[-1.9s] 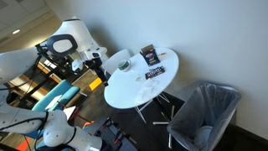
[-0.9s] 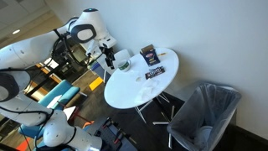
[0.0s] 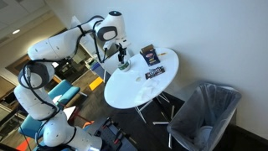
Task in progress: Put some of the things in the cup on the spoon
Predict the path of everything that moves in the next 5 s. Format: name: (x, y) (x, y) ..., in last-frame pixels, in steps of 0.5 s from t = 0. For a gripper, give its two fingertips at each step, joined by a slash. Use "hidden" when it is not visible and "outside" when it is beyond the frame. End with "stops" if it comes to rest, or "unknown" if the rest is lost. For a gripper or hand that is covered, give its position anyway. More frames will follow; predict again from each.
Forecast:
gripper: (123, 63)/(125, 55) (130, 61)/(131, 53) (132, 65)/(133, 58) (133, 71)/(136, 64) (136, 73)/(139, 66) (137, 72)/(141, 66) (136, 68)/(139, 62) (133, 69)/(137, 63) (136, 72)/(140, 66) stops

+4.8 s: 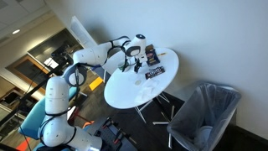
white plastic spoon: (136, 73) (136, 73) (136, 73) (135, 73) (134, 71) (133, 68) (130, 61) (126, 56) stops
gripper: (137, 73)/(140, 67) (135, 74)/(139, 68) (136, 74)/(139, 68) (136, 73)/(139, 68) (137, 71)/(138, 70) (135, 68)/(136, 67) (132, 60)/(133, 59) (128, 53)/(129, 53) (127, 53)/(127, 52) (128, 52)/(128, 51) (127, 54)/(127, 53)

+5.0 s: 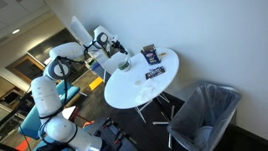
white plastic spoon: (126, 57) (125, 60) (126, 61) (125, 63) (125, 64) stops
gripper: (127, 54)/(127, 53) (126, 56)/(126, 56) (126, 57)/(126, 57) (126, 59)/(125, 59) (125, 61)/(124, 60) (125, 60)/(124, 60) (125, 60)/(125, 59) (126, 61)/(125, 60) (125, 62)/(125, 62) stops

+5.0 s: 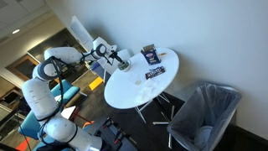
white plastic spoon: (124, 65) (124, 64) (124, 64) (124, 63) (124, 63) (124, 63) (124, 63) (123, 62) (122, 60) (121, 60) (120, 60)
small greenish food bits: hidden hidden hidden hidden hidden (121, 66) (121, 65) (120, 65) (119, 63) (118, 62) (117, 62)

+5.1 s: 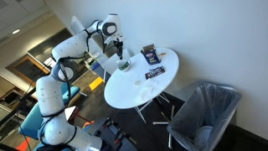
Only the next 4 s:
white plastic spoon: (120, 60) (119, 65) (117, 70) (117, 75) (118, 78) (118, 81) (120, 82) stops
small greenish food bits: (116, 62) (115, 67) (114, 72) (113, 77) (114, 80) (115, 82) (117, 84) stops
gripper: (121, 59)/(122, 59) (119, 64)/(120, 63) (117, 70)/(118, 69) (118, 75)/(119, 74) (119, 79)/(119, 78) (121, 80)/(121, 80) (123, 82)/(123, 82) (123, 83)/(124, 81) (120, 80)/(121, 74)

